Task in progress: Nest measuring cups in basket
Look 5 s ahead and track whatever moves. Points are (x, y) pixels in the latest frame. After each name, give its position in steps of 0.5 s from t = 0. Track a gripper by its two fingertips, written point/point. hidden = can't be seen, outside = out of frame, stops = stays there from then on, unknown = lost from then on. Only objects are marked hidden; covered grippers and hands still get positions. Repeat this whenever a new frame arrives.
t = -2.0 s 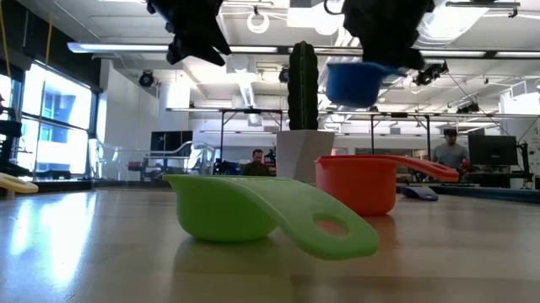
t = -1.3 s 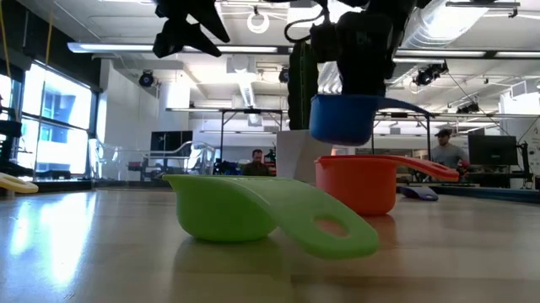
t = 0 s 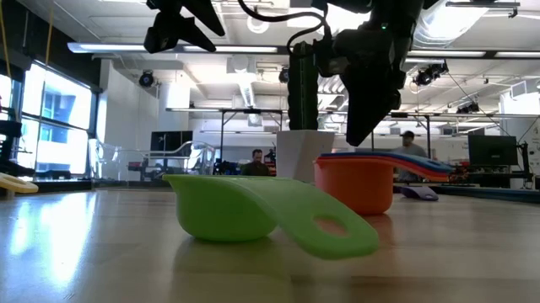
yellow measuring cup: (8, 183) (8, 183) (8, 183) (8, 183) (8, 183) (6, 185) (53, 167) (165, 119) (229, 81) (249, 64) (252, 66)
robot's left gripper: (216, 49)/(223, 36) (164, 50)/(167, 35) (43, 28)/(25, 2) outside outside outside (13, 163)/(12, 163) (195, 105)/(195, 105) (237, 73)/(237, 73) (251, 57)/(251, 57) (253, 59)/(251, 60)
robot's right gripper: (350, 144)/(353, 146) (327, 112)/(330, 117) (316, 97)/(319, 103) (316, 98)/(320, 103) (317, 98)/(320, 103) (317, 98)/(320, 103) (321, 94)/(325, 101) (330, 72)/(335, 84) (279, 35)/(284, 51) (278, 42)/(280, 47) (275, 43)/(275, 44)

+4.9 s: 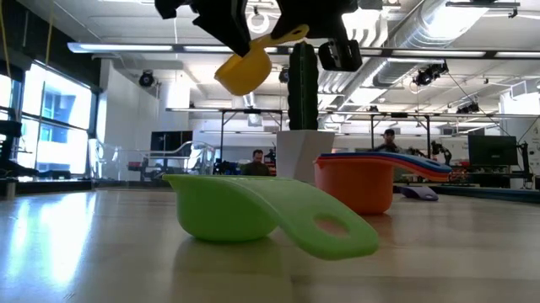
yellow measuring cup: (251, 66) (262, 76) (304, 91) (357, 96) (392, 96) (372, 102) (387, 88) (371, 109) (365, 134) (360, 141) (359, 141)
robot's left gripper: (252, 57)/(251, 58) (254, 64)/(248, 67) (254, 64)/(249, 67) (251, 52)/(249, 55) (245, 43)/(245, 44) stops
robot's right gripper: (275, 42)/(276, 43) (277, 49)/(277, 49) (331, 81)/(331, 81) (389, 65)/(389, 65) (402, 89)/(402, 89) (386, 78)/(386, 78) (408, 60)/(408, 60) (395, 74)/(395, 74) (383, 107)/(383, 107) (377, 114)/(377, 114) (380, 113)/(380, 113)

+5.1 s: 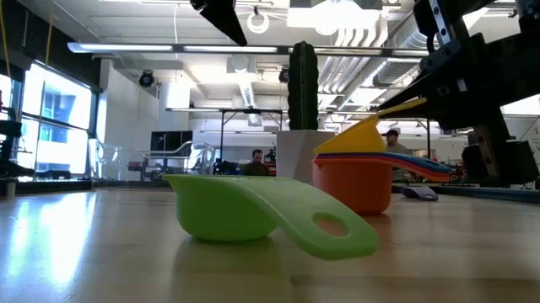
yellow measuring cup: (359, 141) (361, 146) (361, 145) (361, 144) (364, 167) stops
robot's left gripper: (245, 44)/(245, 45) (245, 44)/(245, 45) (245, 44)/(245, 45) (245, 44)/(245, 45) (245, 44)/(245, 45) (233, 52)/(234, 50) (222, 64)/(228, 55) (223, 67)/(231, 55) (242, 84)/(253, 66) (238, 140)/(249, 127) (249, 155)/(250, 146)
robot's right gripper: (379, 113)/(379, 114) (380, 115)/(385, 128) (380, 108)/(387, 126) (391, 113)/(400, 130) (408, 95)/(416, 110) (381, 9)/(381, 23) outside outside outside outside outside

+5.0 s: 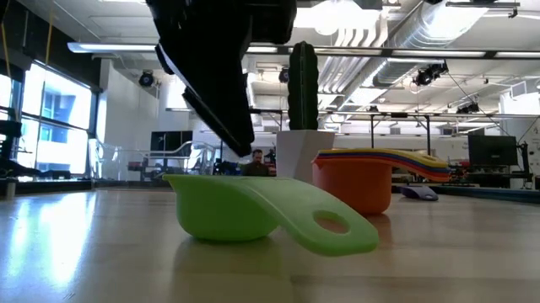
green measuring cup: (263, 212) (263, 212) (263, 212) (267, 211) (316, 174) (383, 113) (378, 99) (367, 125) (371, 141) (370, 149) (369, 161)
robot's left gripper: (249, 155)/(250, 146) (254, 151)/(243, 147) (258, 186)/(250, 189) (258, 187)/(257, 187) (280, 165)/(279, 165) (342, 99)/(342, 99) (348, 91)/(348, 91) (345, 110)/(345, 110) (348, 128)/(348, 128) (345, 131)/(345, 131) (343, 124)/(344, 125)

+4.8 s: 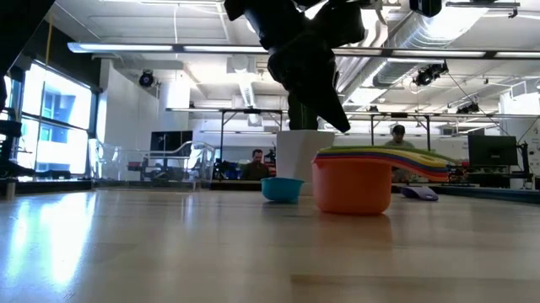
robot's left gripper: (345, 130)/(345, 131) (312, 111)/(312, 111) (261, 129)/(258, 130) (238, 148)/(234, 149) (237, 149)/(233, 150) (211, 124)/(208, 125) (201, 77)/(199, 77) (200, 69)/(198, 69) (190, 70)/(188, 70) (184, 67)/(181, 67) (162, 76)/(161, 76)
robot's right gripper: outside (388, 16)/(393, 27) (386, 46)/(393, 57) (377, 15)/(383, 27) (428, 77)/(435, 84) (451, 141)/(460, 144) (445, 174)/(454, 175) (440, 170)/(449, 174) (446, 164)/(454, 168) (421, 102)/(429, 106) (401, 102)/(408, 104)

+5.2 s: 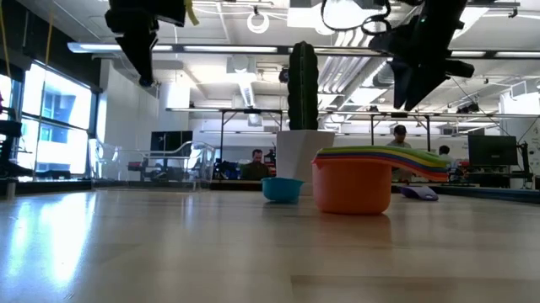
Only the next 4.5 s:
robot's left gripper: (152, 82)/(151, 83) (151, 83)/(150, 83) (158, 86)/(157, 86) (158, 86)/(159, 86) (160, 86)/(161, 85) stops
robot's right gripper: (396, 109)/(405, 111) (393, 117)/(405, 119) (317, 86)/(324, 94) (278, 98)/(281, 104) (278, 129)/(277, 132) (289, 152)/(286, 153) (290, 159)/(287, 160) (291, 159)/(285, 158) (293, 163)/(286, 163) (300, 179)/(291, 177)

